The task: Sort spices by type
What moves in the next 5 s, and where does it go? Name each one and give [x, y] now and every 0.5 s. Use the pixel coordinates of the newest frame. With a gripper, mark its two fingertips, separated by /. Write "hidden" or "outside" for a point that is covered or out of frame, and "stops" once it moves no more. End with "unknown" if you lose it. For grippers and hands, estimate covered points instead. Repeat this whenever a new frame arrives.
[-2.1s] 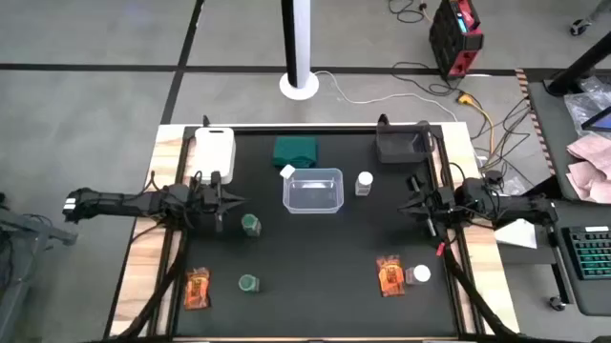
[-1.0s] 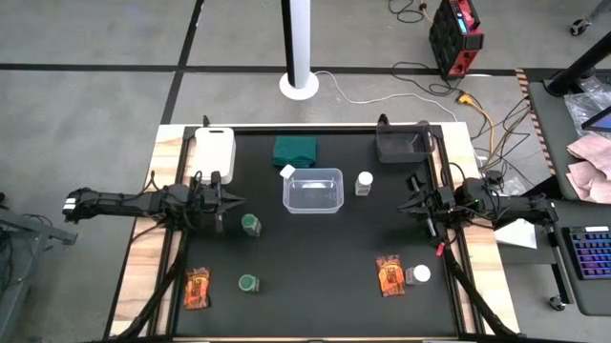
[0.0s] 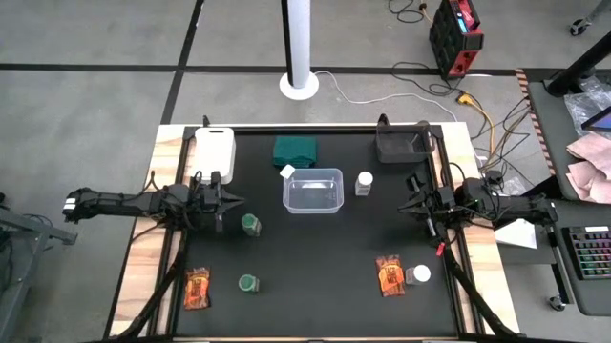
left gripper: [246, 200]/[246, 200] [246, 200]/[246, 200] [246, 200]/[246, 200] [246, 200]/[246, 200] [246, 200]/[246, 200] [246, 200]/[246, 200] [243, 192]/[243, 193] [243, 187]/[241, 192] [251, 199]/[250, 203] [249, 209]/[243, 222] [247, 215]/[237, 237]
right gripper: [397, 209]/[397, 210] [397, 209]/[397, 210] [397, 209]/[397, 210] [397, 209]/[397, 210] [397, 209]/[397, 210] [397, 209]/[397, 210] [397, 209]/[397, 210] [400, 204]/[400, 206] [395, 192]/[395, 194] [391, 190]/[391, 192] [388, 190]/[388, 192]

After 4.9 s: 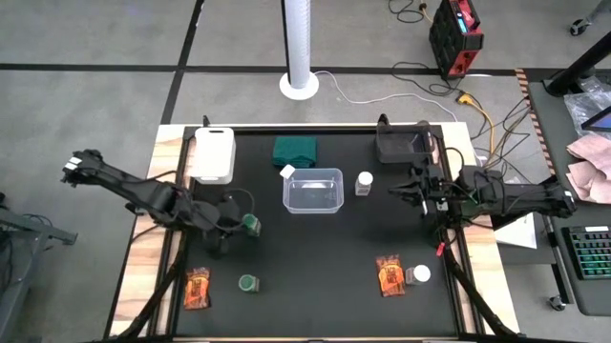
green-capped spice jar: [251, 225] [251, 225] [251, 225] [252, 226] [252, 226] [252, 226] [253, 226] [256, 225] [266, 218] [271, 200] [265, 177]
left gripper: [246, 215]/[236, 236] [252, 215]/[241, 238] [256, 216]/[246, 239] [259, 217]/[248, 239] [259, 219]/[249, 239] [258, 220]/[250, 236] [257, 220]/[251, 234] [260, 219]/[254, 234] [269, 211]/[263, 226] [274, 193]/[268, 208] [268, 170]/[264, 184]

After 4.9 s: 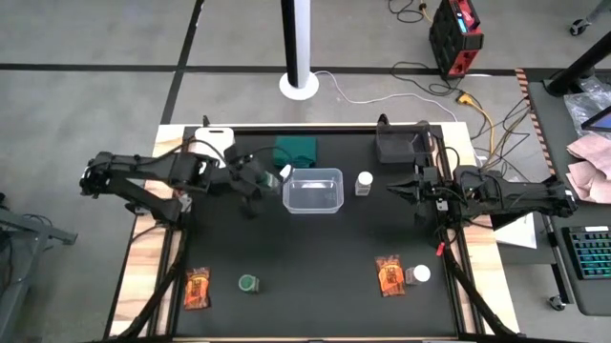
green-capped spice jar: [270, 181] [244, 160] hidden hidden hidden hidden hidden hidden hidden hidden [223, 153]
left gripper: [273, 174]/[268, 189] [246, 153]/[245, 167] [228, 141]/[238, 151] [212, 135]/[225, 142] [201, 130]/[215, 137] [198, 129]/[213, 136] [205, 136]/[219, 143] [212, 143]/[226, 150] stops

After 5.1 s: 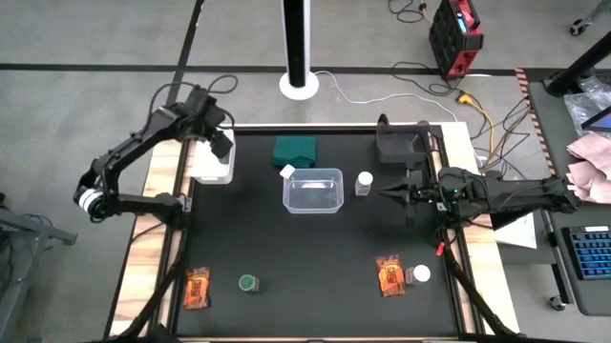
left gripper: [215, 144]/[230, 151] [213, 144]/[232, 152] [212, 143]/[233, 153] [213, 142]/[233, 152] [216, 142]/[236, 152] [228, 160]/[244, 169] [241, 178]/[253, 186] [243, 177]/[255, 182] [246, 175]/[257, 178] [248, 173]/[259, 174] [249, 171]/[259, 172]
right gripper: [377, 191]/[377, 192] [377, 191]/[377, 192] [377, 191]/[377, 192] [377, 190]/[377, 192] [377, 189]/[377, 191] [362, 192]/[364, 202] [347, 195]/[351, 213] [350, 189]/[359, 202] [353, 182]/[367, 191] [356, 175]/[374, 180] [356, 180]/[374, 184]

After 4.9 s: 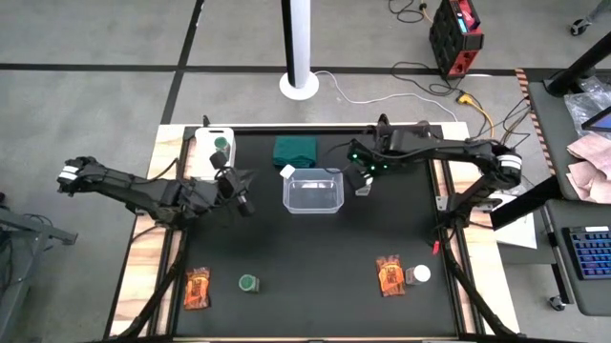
white-capped spice jar: [364, 184] [365, 184] [368, 182] hidden hidden hidden [316, 182] stops
right gripper: [355, 180]/[374, 184] [357, 180]/[373, 184] [360, 178]/[375, 182] [352, 167]/[366, 172] [339, 164]/[353, 169] [320, 172]/[335, 176] [310, 178]/[324, 183] [310, 182]/[324, 187] [311, 184]/[325, 188] [309, 183]/[328, 189] [310, 177]/[330, 183]

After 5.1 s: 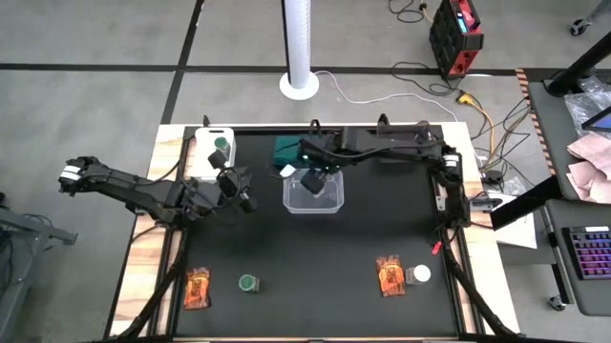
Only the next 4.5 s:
right gripper: [310, 175]/[330, 181] [318, 175]/[323, 194] [315, 177]/[318, 197] [310, 178]/[313, 197] [309, 180]/[312, 198] [309, 187]/[311, 199] [309, 192]/[311, 199] [308, 189]/[310, 195] [308, 186]/[309, 190] [307, 184]/[309, 189]

